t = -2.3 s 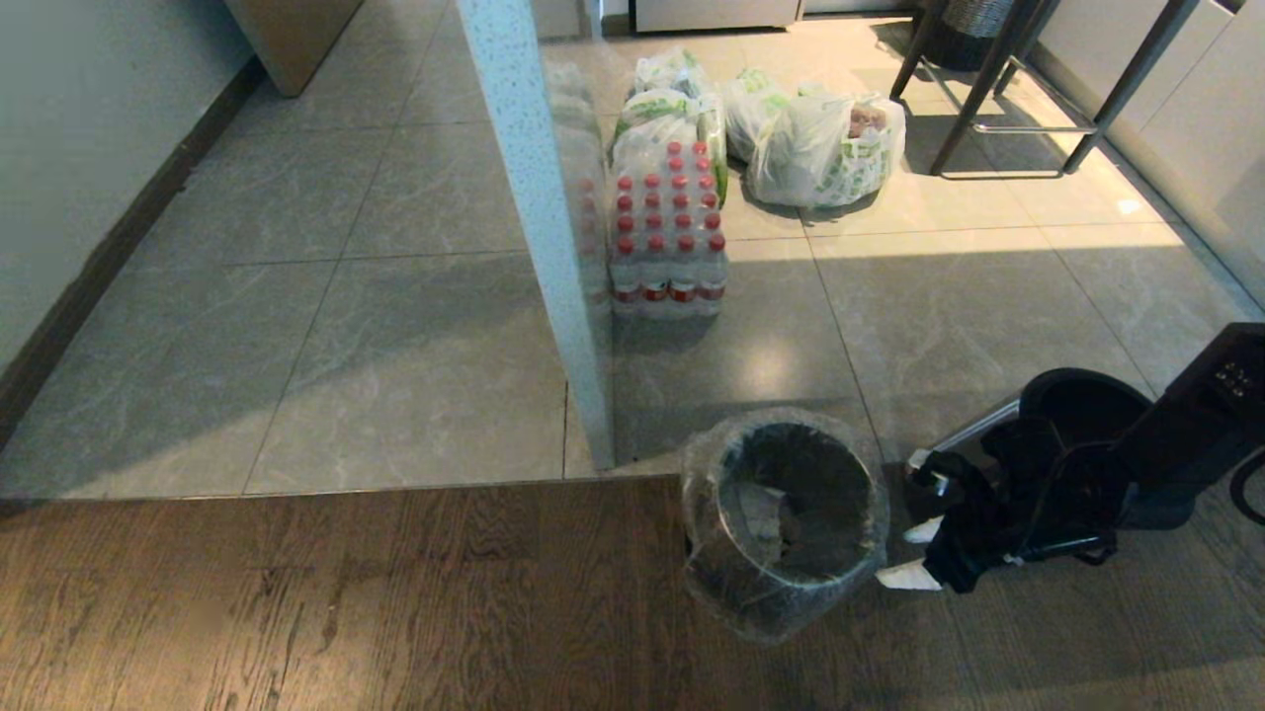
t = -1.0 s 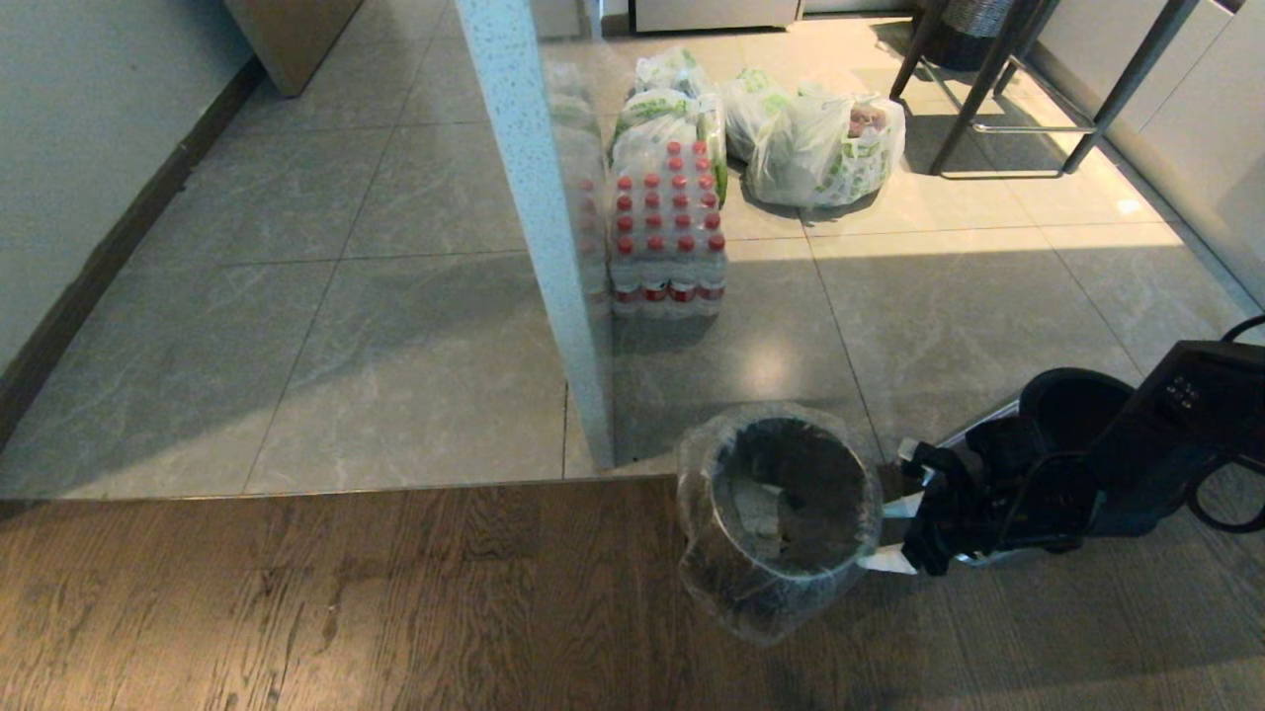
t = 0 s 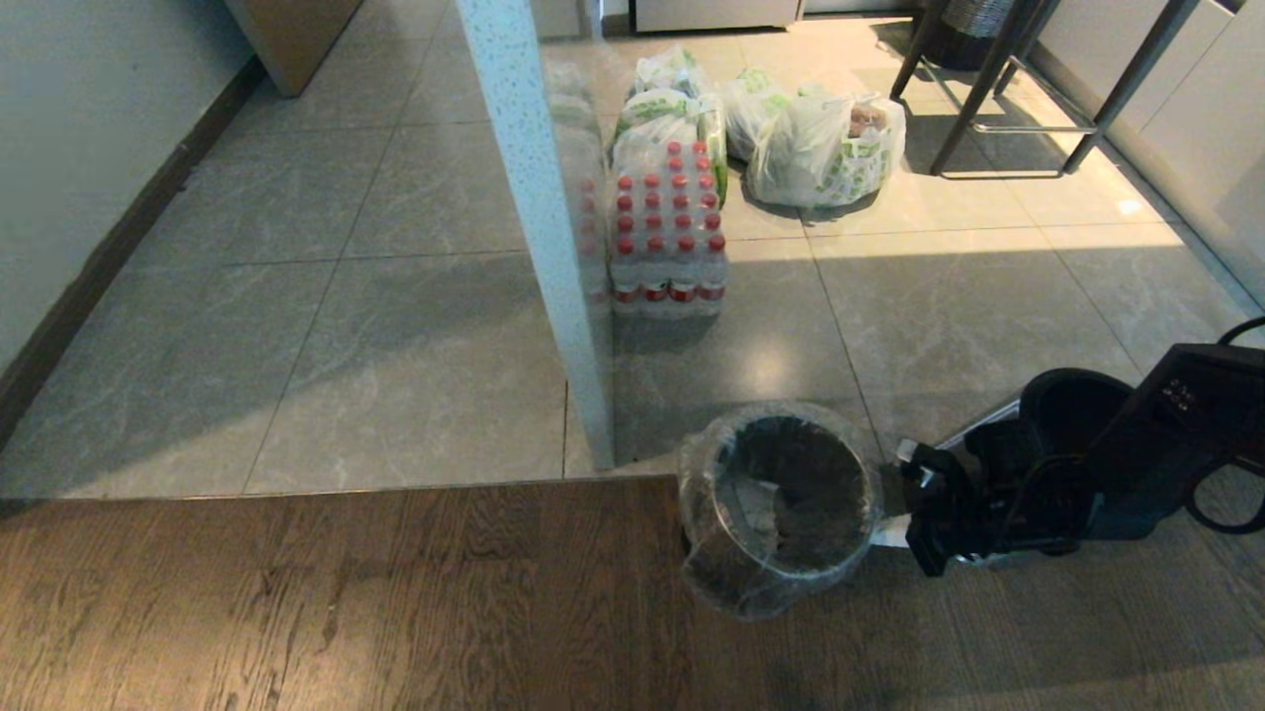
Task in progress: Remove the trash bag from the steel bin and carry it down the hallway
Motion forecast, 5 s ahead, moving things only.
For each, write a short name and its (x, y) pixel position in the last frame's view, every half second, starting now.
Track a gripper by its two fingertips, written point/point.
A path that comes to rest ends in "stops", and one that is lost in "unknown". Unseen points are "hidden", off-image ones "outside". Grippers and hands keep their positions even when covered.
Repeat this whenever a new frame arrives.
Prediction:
robot's right gripper: (863, 537)/(864, 536) (874, 534)/(875, 533) (887, 518)/(888, 517) (846, 489)/(847, 488) (835, 473)/(836, 472) (916, 516)/(917, 516) (937, 532)/(938, 531) (929, 528)/(931, 528) (907, 510)/(908, 510) (879, 502)/(880, 502) (859, 492)/(861, 493)

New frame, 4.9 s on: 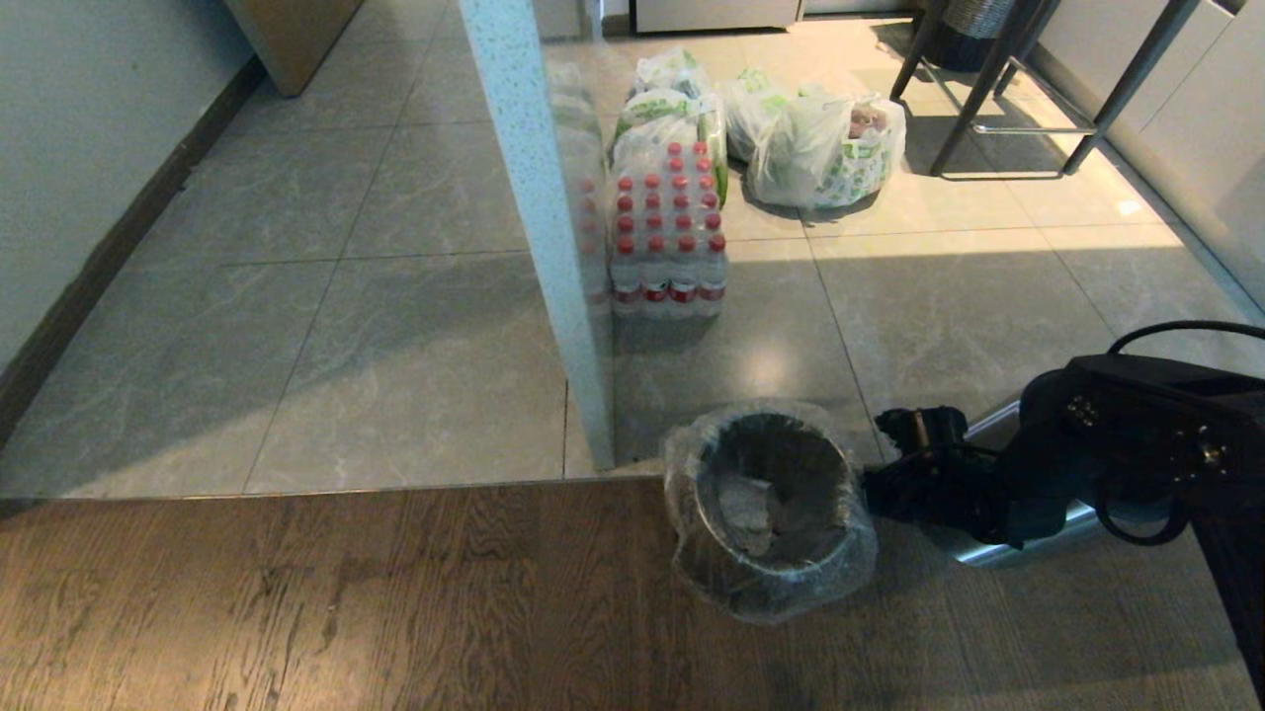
robot's right gripper: (859, 494)/(860, 494) (865, 489)/(867, 489) (876, 486)/(877, 487) (867, 467)/(868, 468) (838, 475)/(840, 476) (819, 470)/(821, 470) (839, 461)/(840, 461) (858, 467)/(860, 467) (854, 490)/(856, 490) (842, 487)/(844, 487) (806, 486)/(807, 486)

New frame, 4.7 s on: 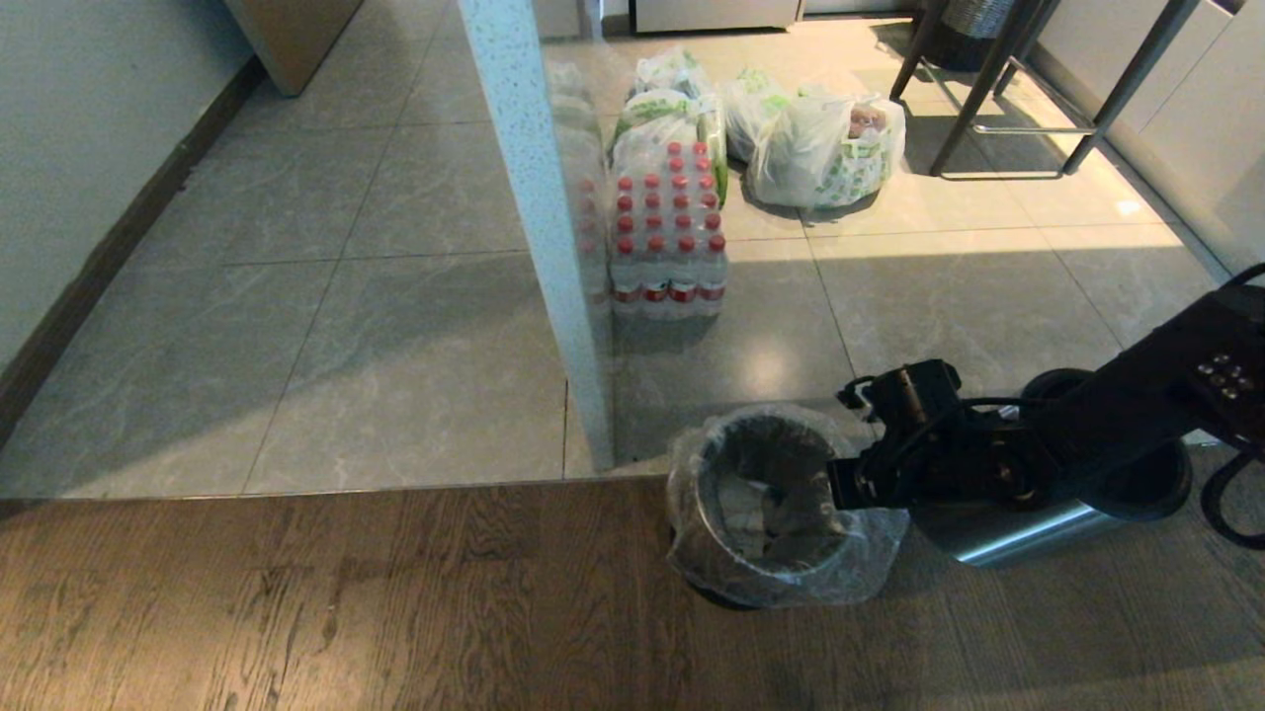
robot's right gripper: (835, 487)/(836, 487) (785, 488)/(787, 488) (739, 486)/(741, 486) (725, 484)/(726, 483) (741, 491)/(742, 491) (729, 487)/(731, 487) (719, 489)/(721, 489) (709, 493)/(730, 492) (690, 483)/(743, 481) (695, 490)/(760, 482) (702, 495)/(770, 487)

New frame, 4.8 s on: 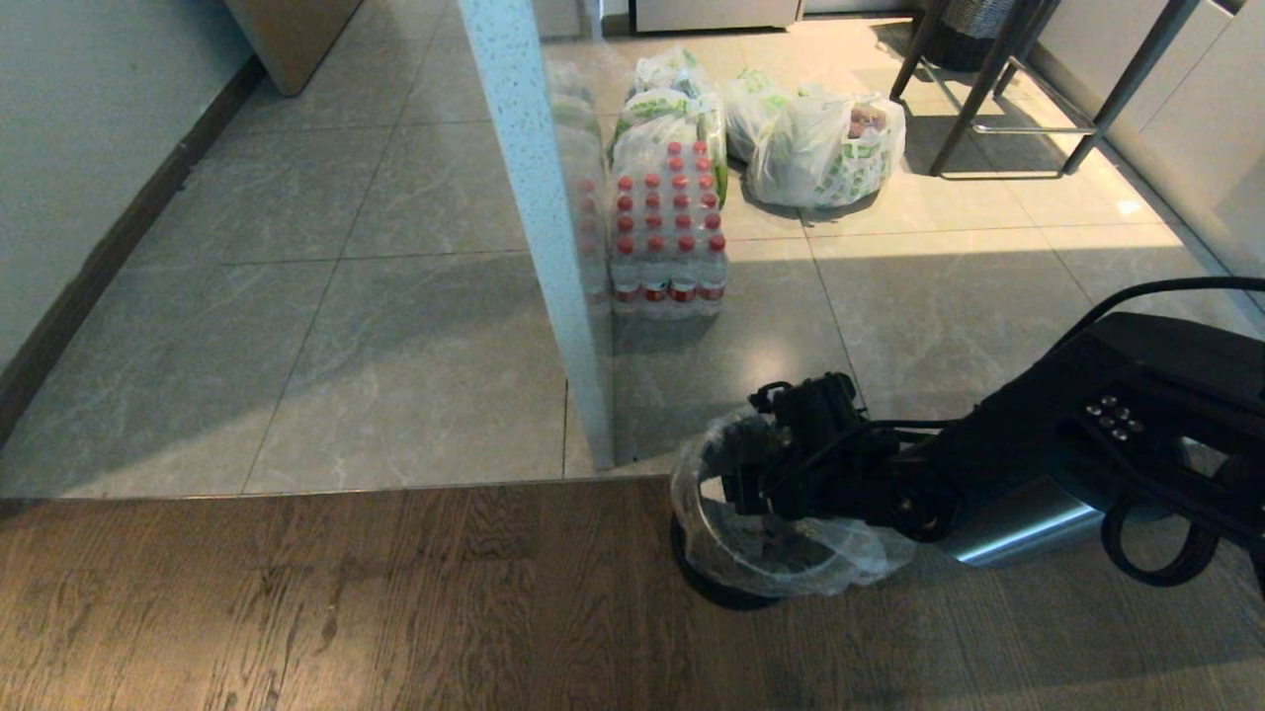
robot's right gripper: (701, 492)/(768, 484) (699, 499)/(769, 491) (698, 504)/(766, 490) (706, 506)/(771, 484) (719, 501)/(784, 480) (694, 491)/(762, 483) (695, 467)/(764, 465) (691, 450)/(763, 453) (726, 438)/(800, 437) (807, 437)/(886, 427) (805, 465)/(881, 454)

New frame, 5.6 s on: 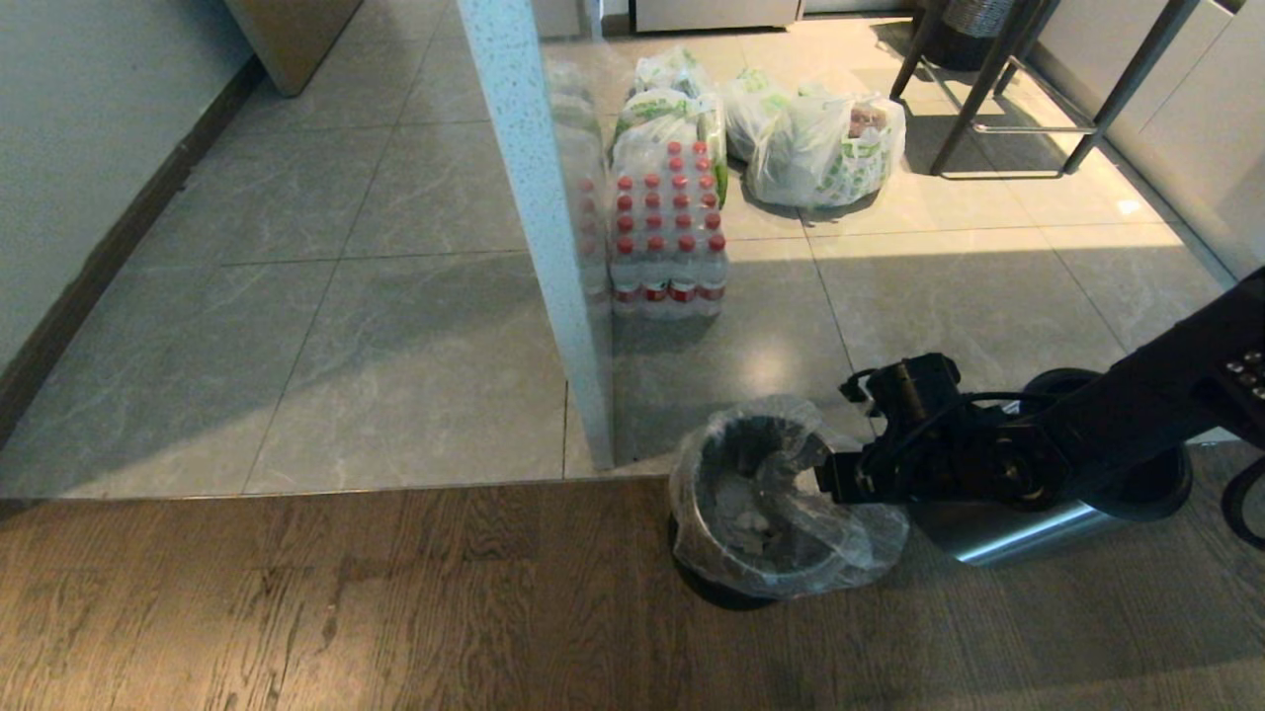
robot's right gripper: (799, 484)/(875, 477) (785, 475)/(861, 473) (796, 474)/(841, 471) (820, 468)/(822, 468) (830, 423)/(832, 423) (849, 359)/(851, 359) (823, 300)/(825, 301) (752, 384)/(754, 384) (730, 469)/(732, 469) (721, 485)/(723, 485) (700, 495)/(733, 485)

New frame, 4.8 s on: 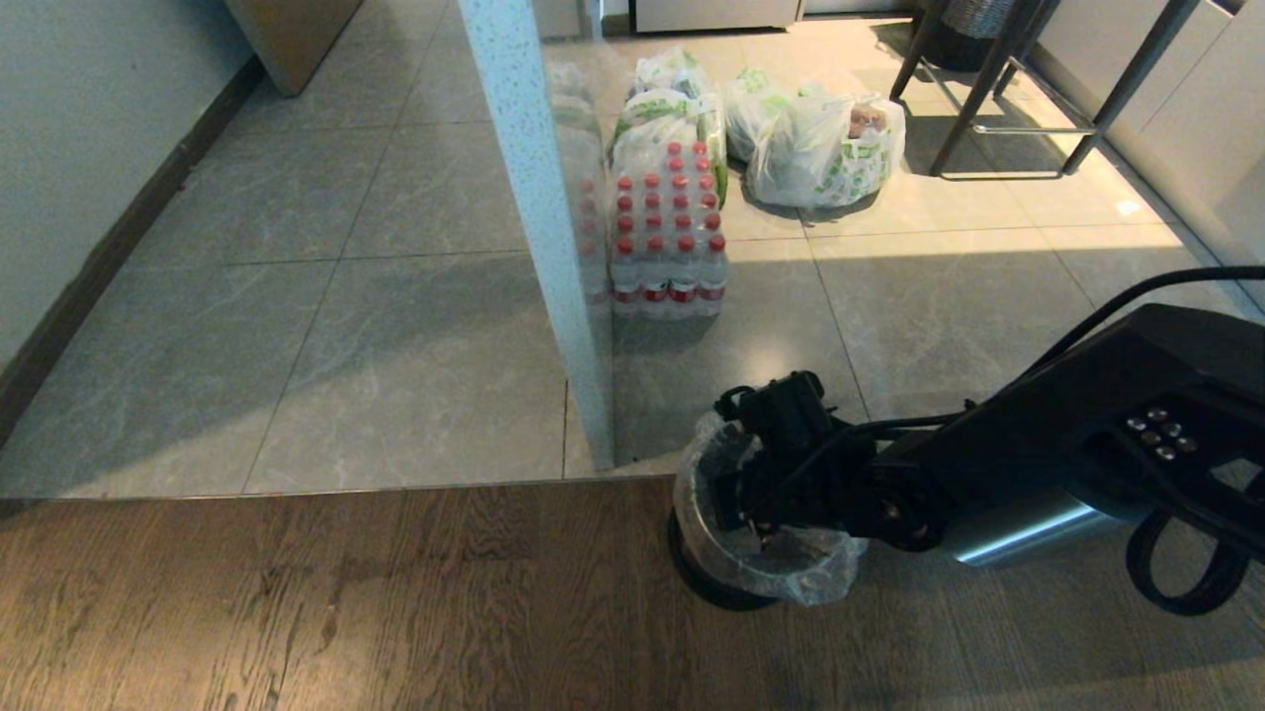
robot's right gripper: (715, 495)/(727, 491) (689, 500)/(740, 485) (697, 491)/(761, 475) (703, 492)/(774, 476) (705, 497)/(777, 480) (701, 494)/(774, 478) (701, 499)/(774, 483) (702, 506)/(774, 488) (699, 506)/(769, 491) (702, 499)/(771, 488) (711, 500)/(767, 491)

